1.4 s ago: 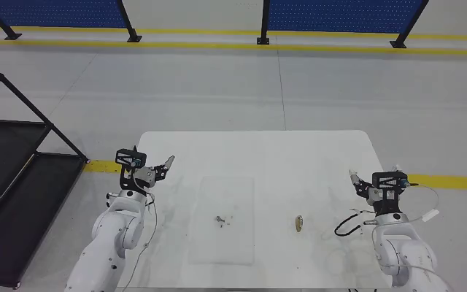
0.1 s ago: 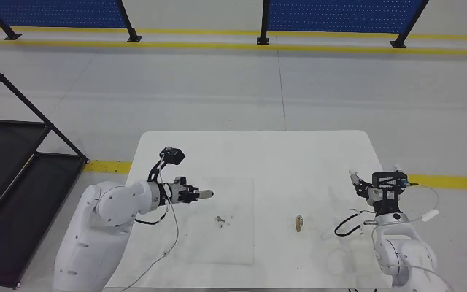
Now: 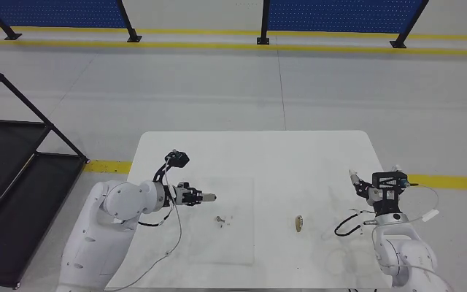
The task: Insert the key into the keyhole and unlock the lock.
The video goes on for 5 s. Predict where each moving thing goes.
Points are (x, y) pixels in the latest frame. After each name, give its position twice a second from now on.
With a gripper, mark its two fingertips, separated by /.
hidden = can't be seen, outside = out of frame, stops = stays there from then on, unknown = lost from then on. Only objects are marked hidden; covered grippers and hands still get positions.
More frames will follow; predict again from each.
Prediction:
small silver key: (220, 220) (220, 220) (220, 220) (220, 220) (220, 220) (220, 220) (220, 219) (217, 217) (214, 210) (193, 202) (188, 201)
robot's left gripper: (187, 191)/(217, 198) (199, 208)/(229, 211) (199, 210)/(229, 213) (205, 216)/(235, 211) (211, 215)/(234, 211) (218, 219)/(230, 217) (223, 219)/(223, 219) (218, 216)/(218, 216) (214, 209)/(214, 209) (187, 201)/(187, 201) (187, 200)/(187, 200)

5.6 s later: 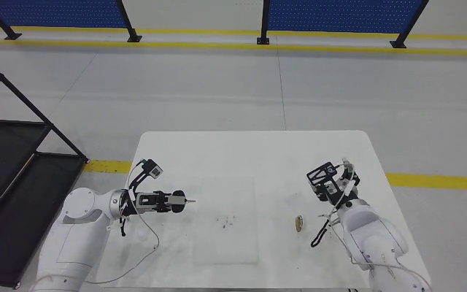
brass padlock: (299, 223) (299, 223) (299, 223) hidden hidden hidden (299, 223) (299, 223) (300, 221) (295, 217) (289, 213)
robot's right gripper: (307, 184)/(348, 161) (293, 200)/(330, 175) (286, 211)/(321, 191) (281, 222)/(317, 209) (280, 223)/(318, 210) (278, 227)/(316, 219) (281, 232)/(316, 221) (289, 229)/(306, 224) (294, 227)/(300, 225) (287, 221)/(288, 221) (277, 214)/(277, 214)

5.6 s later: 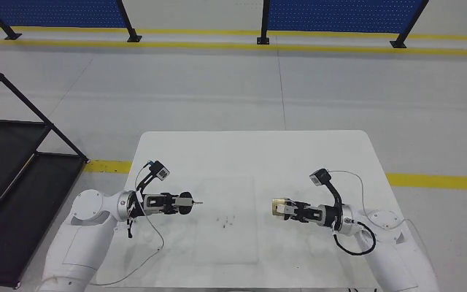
small silver key: (196, 203) (208, 204) (221, 205) (233, 205) (237, 205) (239, 205) (240, 206) (240, 206) (240, 207) (241, 208) (236, 207)
brass padlock: (282, 207) (274, 207) (267, 207) (260, 207) (258, 206) stops
robot's left gripper: (194, 202)/(194, 202) (224, 209)/(224, 208) (230, 205)/(230, 205) (232, 205)/(232, 205) (236, 204)/(236, 204) (238, 205)/(238, 205) (239, 205)/(239, 205) (239, 205)/(239, 205) (239, 207)/(239, 207) (239, 207)/(239, 207) (236, 203)/(236, 203)
robot's right gripper: (276, 208)/(276, 208) (264, 205)/(264, 205) (255, 211)/(255, 211) (254, 207)/(254, 207) (252, 207)/(252, 207) (251, 206)/(251, 206) (250, 207)/(250, 207) (250, 206)/(250, 206) (251, 208)/(251, 208) stops

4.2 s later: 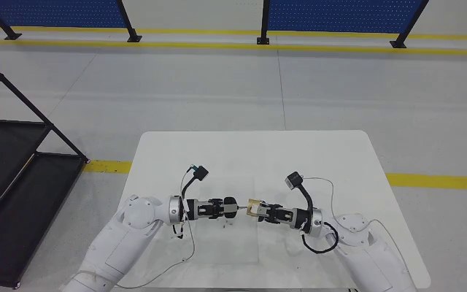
small silver key: (240, 207) (241, 209) (233, 206) (224, 195) (218, 180) (222, 180) (227, 185) (228, 201) (230, 206) (232, 210) (234, 213)
brass padlock: (256, 208) (255, 210) (259, 210) (260, 210) (260, 210) (260, 210) (260, 210) (260, 211) (258, 214) (256, 218) (254, 220)
robot's left gripper: (239, 207)/(239, 207) (240, 209)/(240, 209) (230, 204)/(230, 204) (224, 194)/(224, 194) (217, 177)/(217, 177) (219, 181)/(219, 181) (227, 187)/(227, 187) (227, 202)/(227, 202) (229, 201)/(229, 201) (228, 211)/(228, 211) (233, 214)/(233, 214)
robot's right gripper: (250, 209)/(251, 209) (249, 211)/(249, 211) (255, 211)/(255, 211) (255, 212)/(255, 212) (255, 212)/(255, 212) (255, 212)/(255, 212) (255, 212)/(255, 212) (255, 212)/(255, 212) (255, 212)/(255, 212) (255, 227)/(255, 227) (248, 222)/(248, 222)

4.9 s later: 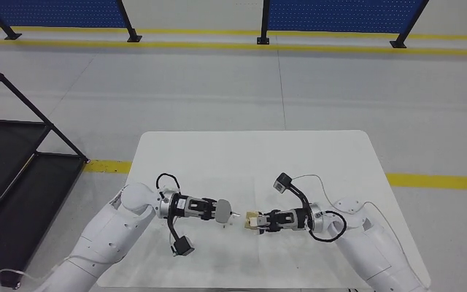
robot's left gripper: (232, 215)/(232, 215) (234, 212)/(234, 212) (234, 211)/(234, 211) (235, 212)/(235, 212) (236, 213)/(236, 213) (238, 213)/(238, 214) (235, 209)/(235, 214) (222, 181)/(218, 221) (225, 181)/(218, 226) (229, 178)/(223, 227) (229, 180)/(223, 227)
robot's right gripper: (249, 223)/(249, 223) (247, 218)/(247, 218) stops

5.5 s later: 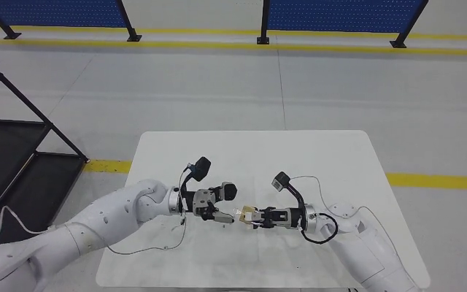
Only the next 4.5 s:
robot's left gripper: (235, 190)/(231, 223) (227, 201)/(220, 216) (228, 199)/(222, 209) (232, 205)/(229, 211) (236, 208)/(235, 210) (237, 209)/(237, 210) (239, 210)/(239, 210) (238, 211)/(238, 211) stops

